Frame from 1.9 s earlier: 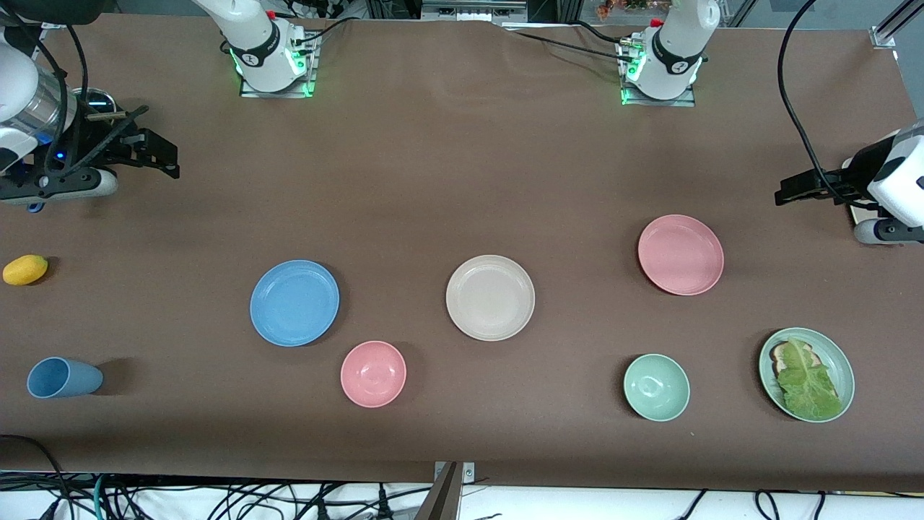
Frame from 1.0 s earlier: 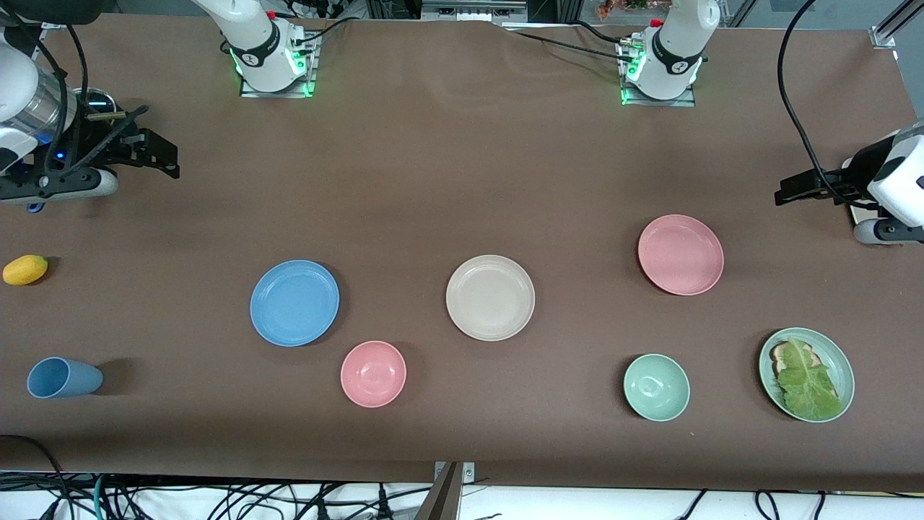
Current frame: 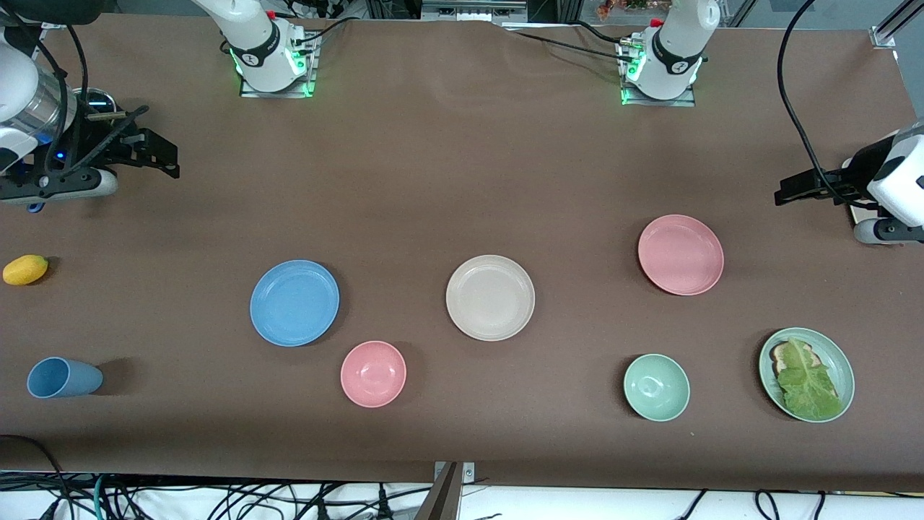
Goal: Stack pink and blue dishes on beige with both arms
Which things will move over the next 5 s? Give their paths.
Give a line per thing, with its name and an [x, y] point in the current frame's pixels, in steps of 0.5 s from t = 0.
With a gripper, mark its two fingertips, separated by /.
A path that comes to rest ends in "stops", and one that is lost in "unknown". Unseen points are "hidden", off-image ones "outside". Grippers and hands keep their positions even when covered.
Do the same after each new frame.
robot's left gripper: [778, 199]/[831, 198] [774, 202]/[827, 202] [770, 208]/[821, 208] [737, 236]/[783, 236] [729, 249]/[771, 247] [730, 262]/[768, 265] [737, 250]/[770, 256] [721, 247]/[750, 255] [715, 245]/[745, 253] [700, 251]/[728, 260] [700, 255]/[713, 260]
robot's right gripper: [117, 180]/[175, 174] [117, 180]/[175, 174] [117, 180]/[175, 174] [117, 180]/[175, 174] [114, 181]/[171, 175] [109, 190]/[167, 184] [92, 210]/[151, 206] [80, 229]/[141, 225] [103, 246]/[160, 243] [139, 262]/[190, 258] [176, 305]/[221, 302]

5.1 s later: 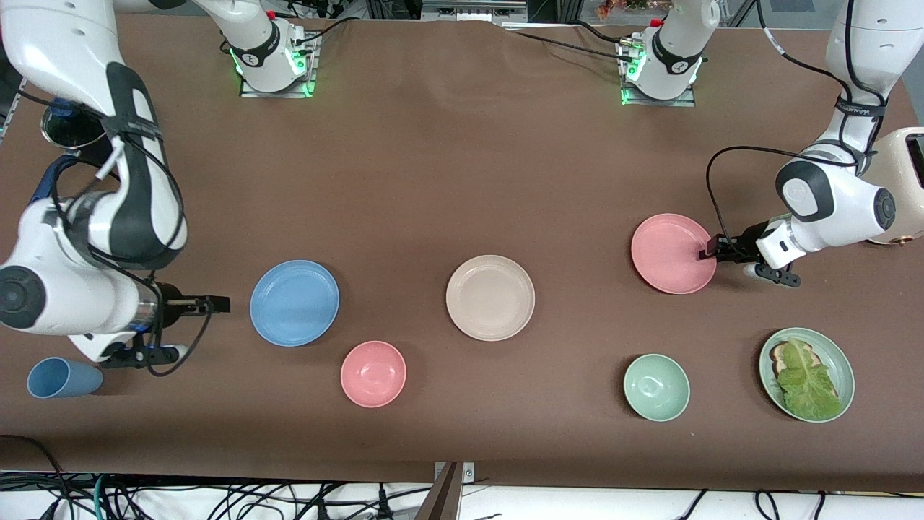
pink plate: [674, 253] [670, 250] [653, 263] [588, 277] [526, 282] [492, 277] [490, 280] [489, 283] [489, 291] stops
blue plate: [294, 302] [294, 302] [294, 302] [296, 302] [297, 303] [291, 300] [274, 283] [275, 272] [336, 280] [396, 286] [453, 285]
robot's left gripper: [701, 256]/[712, 259] [707, 258]/[708, 259] [690, 269]/[692, 269] [631, 279]/[632, 279] [561, 280]/[563, 280] [528, 271]/[529, 271] [527, 275]/[528, 275] [524, 280]/[539, 281] [532, 277]/[560, 276] [614, 250]/[652, 253] [678, 245]/[723, 255]
robot's right gripper: [182, 310]/[227, 307] [212, 322]/[252, 319] [229, 316]/[267, 313] [244, 311]/[264, 309] [253, 309]/[257, 309] [251, 311]/[253, 311] [221, 293]/[223, 293] [212, 273]/[214, 273] [273, 277]/[275, 277] [342, 288]/[344, 288] [406, 277]/[408, 278]

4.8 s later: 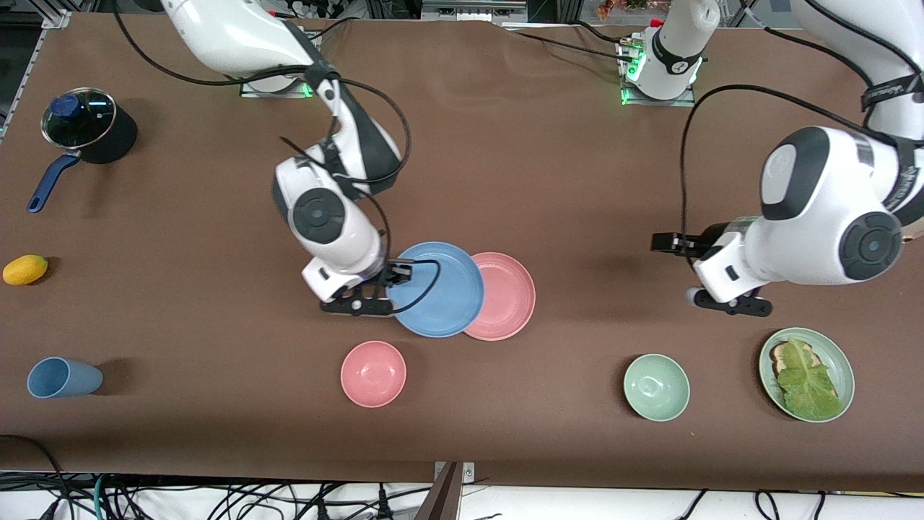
blue plate: [435, 289] [489, 278] [489, 287] [489, 293] stops
robot's left gripper: [653, 245]/[696, 252] [718, 239]/[767, 252] [745, 228]/[799, 241] [792, 210]/[849, 219] [786, 203]/[840, 211] [796, 177]/[856, 188] [791, 183]/[850, 189] stops
robot's right gripper: [385, 283]/[387, 283] [447, 264]/[449, 264] [446, 270]/[448, 271] [446, 280]/[448, 281] [449, 281]/[451, 282] [452, 282]/[455, 283] [434, 282]/[463, 288] [359, 285]/[403, 292] [234, 233]/[284, 237] [158, 187]/[213, 189] [142, 191]/[197, 192]

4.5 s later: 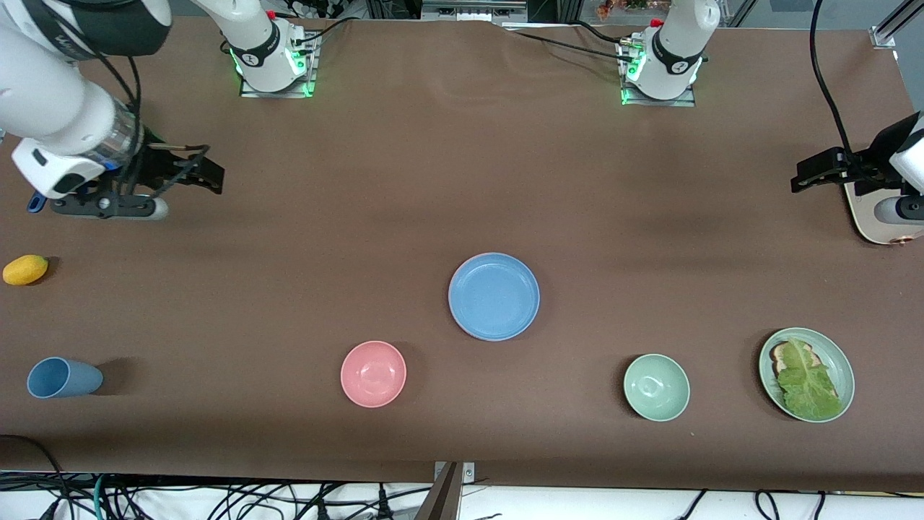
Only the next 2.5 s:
robot's right gripper: [162, 188]/[217, 190] [141, 191]/[196, 192] [138, 192]/[193, 192] [119, 193]/[177, 194] [114, 193]/[172, 195] [110, 193]/[168, 195]

